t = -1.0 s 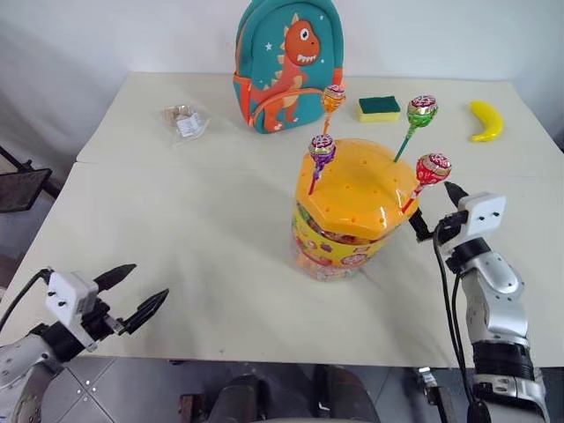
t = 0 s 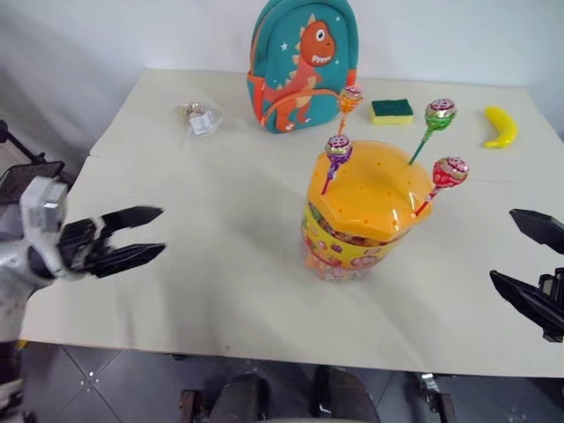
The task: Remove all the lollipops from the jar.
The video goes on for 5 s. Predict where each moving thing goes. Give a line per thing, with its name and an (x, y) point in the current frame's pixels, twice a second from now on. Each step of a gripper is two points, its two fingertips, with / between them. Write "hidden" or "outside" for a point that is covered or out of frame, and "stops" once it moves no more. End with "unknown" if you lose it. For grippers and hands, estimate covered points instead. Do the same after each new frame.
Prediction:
purple lollipop: (336, 159) (329, 158) (330, 158) (247, 198) (144, 249) (146, 254) (152, 251) hidden hidden (142, 258) (145, 256)
orange lollipop: (347, 108) (339, 107) (342, 106) (342, 107) (343, 109) (339, 109) (346, 109) (339, 107) (312, 109) (189, 153) (162, 263)
red lollipop: (445, 180) (436, 176) (440, 177) (441, 179) (441, 181) (437, 179) (444, 179) (436, 177) (438, 177) (428, 177) (430, 178)
green lollipop: (435, 123) (426, 121) (430, 121) (430, 122) (431, 124) (427, 124) (434, 124) (427, 122) (428, 121) (418, 121) (420, 123)
left gripper: (164, 210)/(166, 246) (282, 145)/(279, 204) (327, 158)/(338, 181) (249, 203)/(257, 213) (148, 252)/(152, 255) (192, 207)/(195, 227) (253, 144)/(254, 185) (331, 110)/(344, 133) (313, 121)/(321, 128) (193, 159)/(198, 163) (166, 266)/(171, 269)
right gripper: (490, 271)/(509, 211) (509, 245)/(538, 191) (490, 247)/(521, 196) (472, 256)/(503, 202) (450, 270)/(478, 212) (474, 260)/(505, 207) (505, 244)/(542, 196) (495, 241)/(535, 199) (489, 241)/(529, 200) (476, 237)/(513, 197) (437, 234)/(465, 192)

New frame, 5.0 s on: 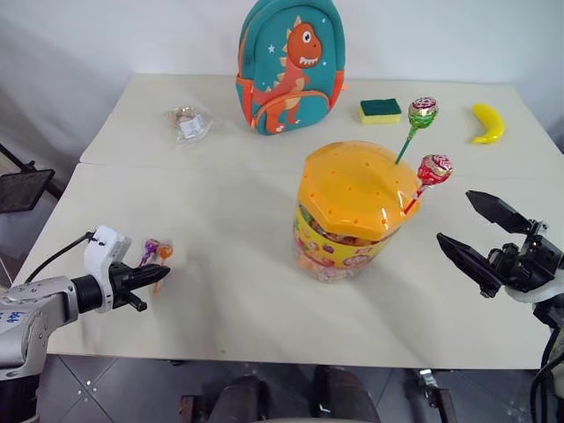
orange lollipop: (162, 263) (180, 271) (182, 269) (185, 268) (187, 268) (187, 267) (182, 267) stops
red lollipop: (430, 178) (434, 179) (432, 178) (444, 179) (493, 180) (509, 252) (504, 272) (506, 276) (506, 276) (503, 274) (501, 272)
green lollipop: (420, 123) (422, 123) (420, 123) (430, 124) (436, 126) (432, 125) (428, 126) (425, 122) (436, 125) (433, 122) (435, 116)
left gripper: (166, 266)/(171, 269) (136, 250)/(159, 264) (171, 184)/(182, 232) (197, 194)/(202, 245) (216, 201)/(216, 255) (231, 211)/(227, 268) (222, 206)/(221, 260) (207, 182)/(210, 231) (204, 183)/(209, 233) (205, 182)/(209, 230) (204, 180)/(208, 227)
right gripper: (437, 234)/(465, 192) (448, 241)/(473, 204) (422, 227)/(442, 174) (416, 200)/(427, 181) (460, 186)/(466, 181) (494, 257)/(499, 254) (504, 234)/(524, 224) (407, 161)/(420, 141) (434, 133)/(441, 125) (424, 157)/(430, 147) (404, 138)/(409, 132)

